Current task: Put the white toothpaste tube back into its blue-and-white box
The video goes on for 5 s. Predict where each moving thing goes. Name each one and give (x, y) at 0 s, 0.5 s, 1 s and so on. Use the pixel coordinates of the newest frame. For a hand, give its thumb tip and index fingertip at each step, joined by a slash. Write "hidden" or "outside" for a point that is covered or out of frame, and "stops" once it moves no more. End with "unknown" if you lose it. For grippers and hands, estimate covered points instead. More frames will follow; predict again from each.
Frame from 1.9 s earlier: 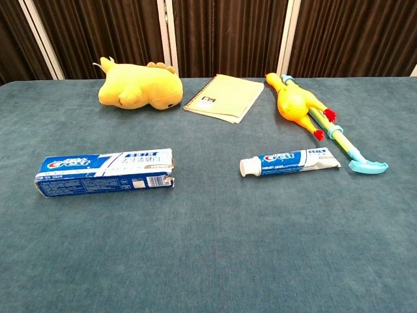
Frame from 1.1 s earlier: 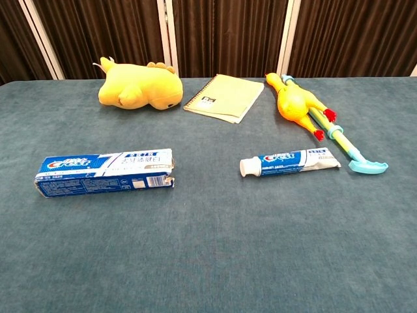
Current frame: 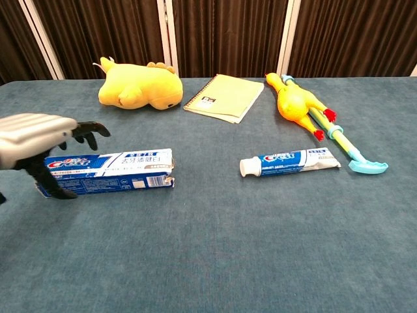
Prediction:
blue-and-white toothpaste box: (106, 173) (105, 174) (95, 181) (77, 124) (66, 79) (63, 66) (62, 68) (63, 71) (68, 75) (94, 80) (147, 86)
white toothpaste tube: (291, 162) (291, 162) (291, 162) (291, 162) (291, 162) (291, 162) (291, 162) (294, 165) (307, 157) (336, 101) (362, 44)
left robot hand: (76, 196)/(109, 135) (98, 201)/(122, 150) (95, 194)/(113, 157) (79, 142)/(89, 98) (67, 99)/(72, 46) (63, 86)/(66, 29) (63, 90)/(67, 34) (63, 93)/(69, 39) (68, 98)/(73, 44) (93, 103)/(97, 51) (142, 111)/(147, 60)
right robot hand: outside outside outside outside (375, 163)/(330, 119) (346, 168)/(305, 127) (314, 174)/(283, 142) (309, 177)/(289, 155) (317, 168)/(302, 146) (347, 115)/(333, 85) (374, 59)/(362, 23)

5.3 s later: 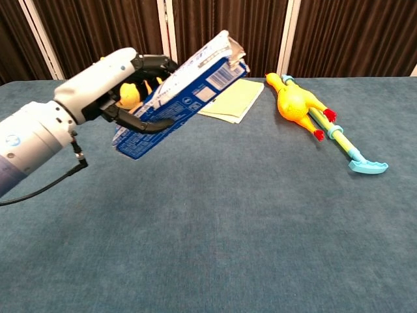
blue-and-white toothpaste box: (182, 95) (201, 80) (211, 72) (218, 71) (232, 66) (247, 66) (273, 65) (296, 53) (293, 40) (282, 44) (286, 45)
white toothpaste tube: hidden (288, 1) (321, 2) (318, 2) (341, 1) (351, 2) (361, 3) (371, 4) hidden hidden hidden
left robot hand: (174, 122)/(180, 72) (194, 108)/(197, 55) (203, 99)/(206, 47) (211, 97)/(213, 46) (226, 92)/(228, 39) (240, 92)/(242, 41) (267, 92)/(267, 41) (290, 79)/(291, 25) (289, 63)/(289, 9) (278, 66)/(276, 14) (281, 67)/(281, 13)

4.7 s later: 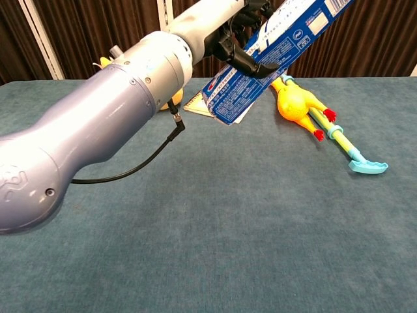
blue-and-white toothpaste box: (282, 44) (288, 46) (291, 26) (296, 29) (297, 26) (264, 7) (129, 8) hidden (96, 7) (114, 67) (122, 144)
left robot hand: (279, 66)/(277, 14) (282, 68)/(284, 12) (290, 46)/(282, 2) (291, 40)/(278, 0) (292, 31)/(277, 0) (274, 2)/(261, 0) outside outside outside outside (117, 161)/(133, 120)

